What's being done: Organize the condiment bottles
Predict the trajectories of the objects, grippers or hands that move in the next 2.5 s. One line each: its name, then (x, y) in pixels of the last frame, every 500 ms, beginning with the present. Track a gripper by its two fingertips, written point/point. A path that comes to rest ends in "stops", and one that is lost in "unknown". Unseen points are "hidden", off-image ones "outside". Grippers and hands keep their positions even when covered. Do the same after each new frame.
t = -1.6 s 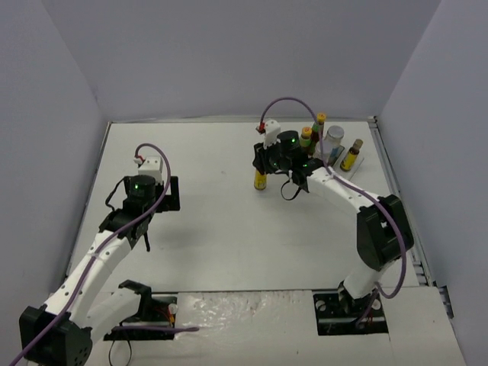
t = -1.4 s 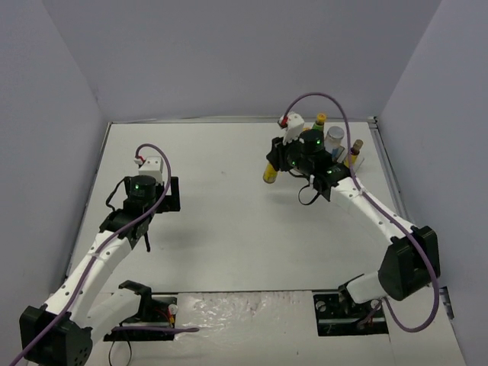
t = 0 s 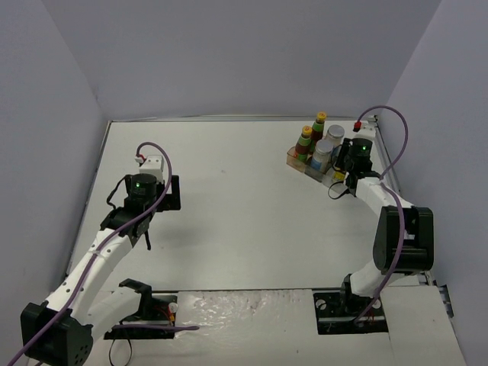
robot's left gripper: (150, 195)/(177, 195) (149, 194)/(177, 194) (149, 195)/(177, 195) (142, 197)/(171, 197) stops
robot's right gripper: (342, 157)/(347, 159) (336, 155)/(356, 160) (364, 132)/(397, 139) (357, 171)/(390, 175) (344, 189)/(375, 193) (339, 190)/(370, 193)

